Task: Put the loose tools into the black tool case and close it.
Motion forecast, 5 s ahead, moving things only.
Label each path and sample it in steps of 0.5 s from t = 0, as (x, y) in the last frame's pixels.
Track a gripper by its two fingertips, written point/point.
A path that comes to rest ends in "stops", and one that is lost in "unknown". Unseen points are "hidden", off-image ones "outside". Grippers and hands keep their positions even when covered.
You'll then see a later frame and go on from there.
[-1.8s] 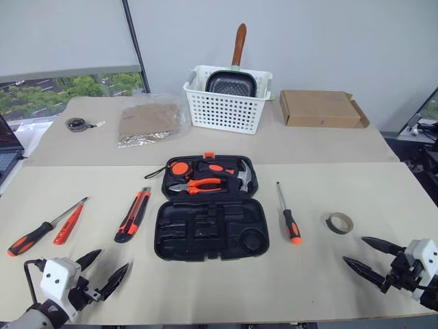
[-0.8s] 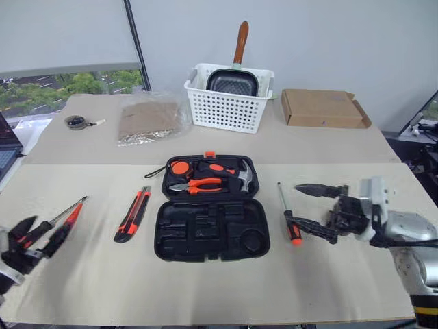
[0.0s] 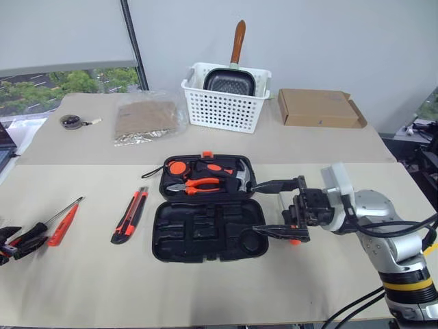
black tool case: (209, 209) (209, 209) (208, 209) (207, 208) (212, 206) (214, 204) (214, 202) (215, 200) (215, 200) (219, 199) (219, 199)
black and orange screwdriver: (38, 230) (36, 221) (140, 200) (182, 206) (192, 206) (194, 204) (195, 202) (195, 201) (196, 201) (201, 200) (203, 201)
orange voltage tester pen: (64, 224) (64, 223) (61, 225) (63, 224) (70, 220) (71, 219) (71, 220) (69, 221) (73, 219) (80, 216) (80, 216)
orange and black utility knife: (130, 215) (130, 215) (128, 218) (128, 216) (133, 214) (134, 213) (134, 213) (133, 214) (136, 213) (142, 211) (142, 211)
left gripper: (21, 228)/(48, 237) (36, 218)/(42, 222) (143, 196)/(149, 202) (187, 203)/(189, 209) (198, 204)/(199, 208) (200, 199)/(201, 205) (201, 194)/(202, 202) (204, 193)/(204, 201) (207, 194)/(207, 200) (214, 193)/(214, 199) (222, 195)/(221, 200)
right gripper: (251, 188)/(253, 228) (253, 190)/(254, 229) (281, 186)/(276, 220) (294, 190)/(284, 222) (292, 187)/(280, 219) (290, 188)/(279, 220) (290, 190)/(278, 221) (289, 192)/(278, 223) stops

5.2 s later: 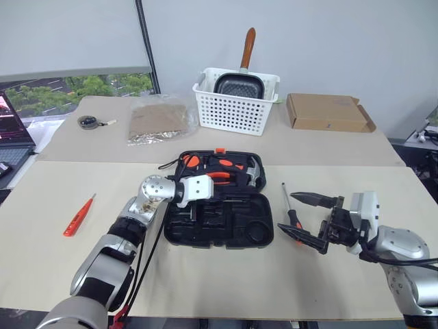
black tool case: (219, 199) (215, 200) (213, 200) (211, 200) stops
black and orange screwdriver: (204, 201) (201, 201) (198, 201) (196, 201) stops
black and orange screwdriver: (294, 219) (290, 217) (289, 216) (291, 202) (276, 181) (225, 203) (220, 207) stops
orange voltage tester pen: (80, 216) (70, 221) (68, 222) (64, 224) (59, 227) stops
orange and black utility knife: (142, 211) (134, 214) (133, 215) (130, 215) (126, 216) stops
left gripper: (224, 196)/(224, 201) (221, 190)/(219, 197) (179, 200)/(186, 221) (176, 199)/(182, 230) (160, 195)/(171, 228) (140, 202)/(154, 233) (136, 202)/(154, 232) (121, 198)/(142, 223) (105, 195)/(130, 214) (73, 200)/(101, 209) (65, 213)/(85, 218)
right gripper: (290, 194)/(277, 224) (294, 197)/(279, 224) (299, 208)/(278, 223) (297, 196)/(283, 205) (275, 178)/(270, 183) (224, 198)/(221, 205) (219, 202)/(217, 208) (216, 195)/(214, 201) (213, 188)/(211, 193) (222, 179)/(221, 192) (241, 168)/(243, 192)

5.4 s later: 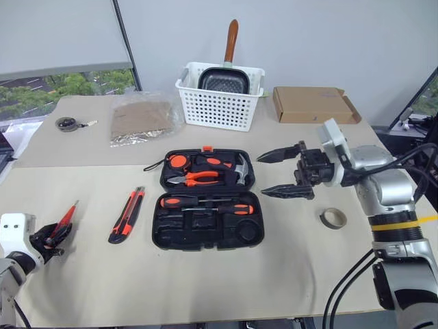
orange voltage tester pen: (61, 225) (126, 188) (175, 207) (184, 215) (185, 216) (185, 217) (185, 217) (183, 219) (188, 215) stops
orange and black utility knife: (127, 215) (127, 216) (126, 216) (126, 216) (126, 216) (126, 216) (126, 216) (123, 218) (130, 213) (132, 209) (188, 208)
left gripper: (59, 223)/(72, 224) (123, 185)/(131, 191) (171, 206)/(175, 213) (180, 214)/(183, 220) (184, 211)/(186, 220) (189, 212)/(189, 217) (192, 210)/(190, 215) (149, 168)/(159, 179) (123, 215)/(145, 219) (127, 212)/(142, 213) (181, 208)/(188, 223)
right gripper: (257, 160)/(261, 191) (256, 164)/(260, 197) (262, 168)/(264, 201) (264, 168)/(265, 202) (264, 168)/(265, 202) (264, 168)/(265, 202) (264, 169)/(266, 202) (264, 169)/(266, 202) (259, 168)/(263, 202) (261, 169)/(264, 203) (265, 169)/(268, 203)

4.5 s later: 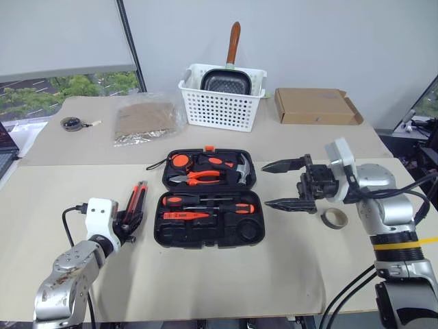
orange and black utility knife: (132, 209) (188, 208) (186, 235) (190, 234) stops
left gripper: (127, 212)/(142, 213) (181, 208)/(188, 223) (177, 234)/(179, 245) (181, 223)/(181, 244) (194, 207)/(190, 238) (205, 216)/(203, 233) (208, 227)/(208, 231) (209, 228)/(208, 232) (214, 221)/(211, 230) (214, 202)/(213, 235) (215, 197)/(214, 236)
right gripper: (261, 169)/(264, 203) (265, 169)/(268, 203) (270, 174)/(272, 208) (270, 174)/(271, 207) (271, 173)/(271, 206) (271, 173)/(271, 206) (272, 173)/(272, 206) (272, 173)/(272, 206) (289, 179)/(285, 209) (321, 203)/(312, 228) (321, 212)/(318, 221)

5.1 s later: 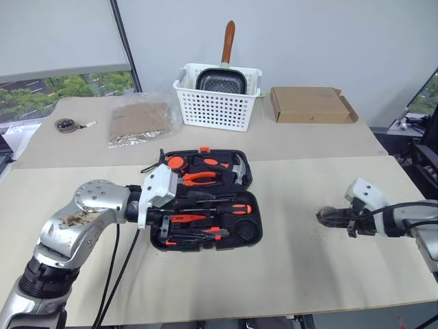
black tool case: (206, 200) (202, 201) (205, 200) (205, 200) (205, 200) (205, 201) (204, 202) (201, 202) (201, 201) (204, 193) (207, 177)
black and orange screwdriver: (191, 202) (188, 202) (190, 202) (191, 202) (191, 202) (190, 202) (190, 204) (186, 204) (186, 204) (190, 199) (193, 189)
black and orange screwdriver: (221, 209) (218, 209) (220, 209) (220, 209) (220, 209) (220, 210) (220, 210) (216, 210) (216, 210) (219, 204) (222, 194)
orange voltage tester pen: (184, 218) (181, 219) (183, 218) (183, 218) (183, 218) (183, 219) (182, 220) (179, 221) (179, 220) (183, 215) (188, 205)
orange and black utility knife: (193, 235) (190, 235) (192, 235) (192, 235) (192, 235) (192, 236) (192, 238) (189, 238) (188, 237) (193, 232) (198, 221)
roll of black tape: (329, 216) (309, 197) (263, 218) (247, 227) (246, 230) (246, 232) (246, 232) (242, 232) (242, 232) (246, 224) (250, 212)
left gripper: (216, 197)/(215, 236) (207, 199)/(210, 237) (198, 206)/(203, 244) (193, 208)/(200, 246) (192, 208)/(199, 246) (177, 193)/(182, 220) (155, 174)/(156, 178) (164, 175)/(164, 179) (157, 172)/(158, 175) (156, 167)/(157, 170) (153, 156)/(155, 160)
right gripper: (320, 213)/(318, 219) (305, 200)/(302, 205) (262, 222)/(259, 228) (248, 233)/(244, 238) (245, 229)/(246, 242) (242, 203)/(244, 218) (238, 168)/(239, 171) (243, 167)/(244, 170) (243, 167)/(244, 170) (246, 158)/(246, 162) (253, 145)/(253, 149)

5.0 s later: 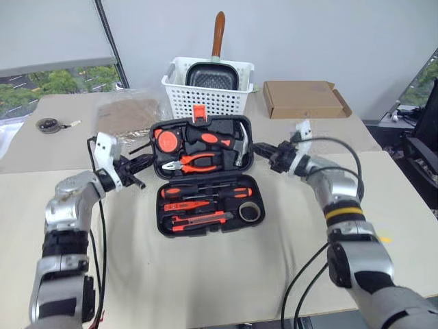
black tool case: (207, 177) (200, 188) (205, 208) (205, 203) (195, 189) (193, 183) stops
orange and black utility knife: (198, 221) (189, 223) hidden hidden hidden hidden hidden hidden hidden hidden hidden
roll of black tape: (250, 212) (240, 218) hidden hidden hidden hidden hidden hidden hidden hidden hidden
left gripper: (153, 156)/(155, 160) (146, 171)/(148, 175) (125, 227)/(141, 252) (101, 182)/(124, 195) (148, 158)/(167, 176) (201, 162)/(214, 184) (201, 164)/(212, 175) (199, 163)/(211, 172) stops
right gripper: (253, 145)/(253, 149) (253, 163)/(251, 167) (279, 215)/(276, 228) (246, 223)/(242, 236) (236, 195)/(227, 208) (236, 182)/(222, 199) (222, 188)/(219, 193) (224, 204)/(220, 207) (216, 204)/(212, 206) (214, 201)/(210, 204) (214, 201)/(210, 204)

